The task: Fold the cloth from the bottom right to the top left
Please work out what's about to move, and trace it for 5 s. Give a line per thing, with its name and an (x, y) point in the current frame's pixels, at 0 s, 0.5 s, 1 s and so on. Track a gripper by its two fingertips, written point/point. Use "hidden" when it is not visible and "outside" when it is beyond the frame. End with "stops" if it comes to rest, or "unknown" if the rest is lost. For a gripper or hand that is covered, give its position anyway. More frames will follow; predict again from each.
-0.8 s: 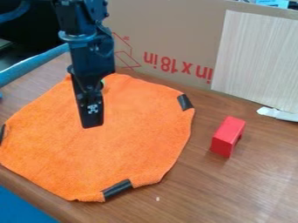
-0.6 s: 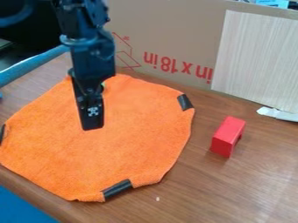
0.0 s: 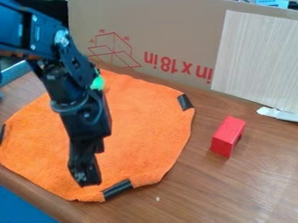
orange cloth: (97, 135) (97, 135) (97, 133) (94, 135) (92, 124) (87, 117) (86, 105) (89, 94) (88, 83) (82, 81) (81, 94)
black robot gripper: (91, 184)/(96, 152) (105, 203)/(106, 175) (123, 200)/(119, 182) (105, 199)/(103, 185) (98, 145)/(95, 138) (87, 106)/(85, 100) (83, 79)/(81, 74) (86, 60)/(84, 56) (87, 47)/(84, 44) (77, 44)/(75, 41) (76, 46)/(74, 38)

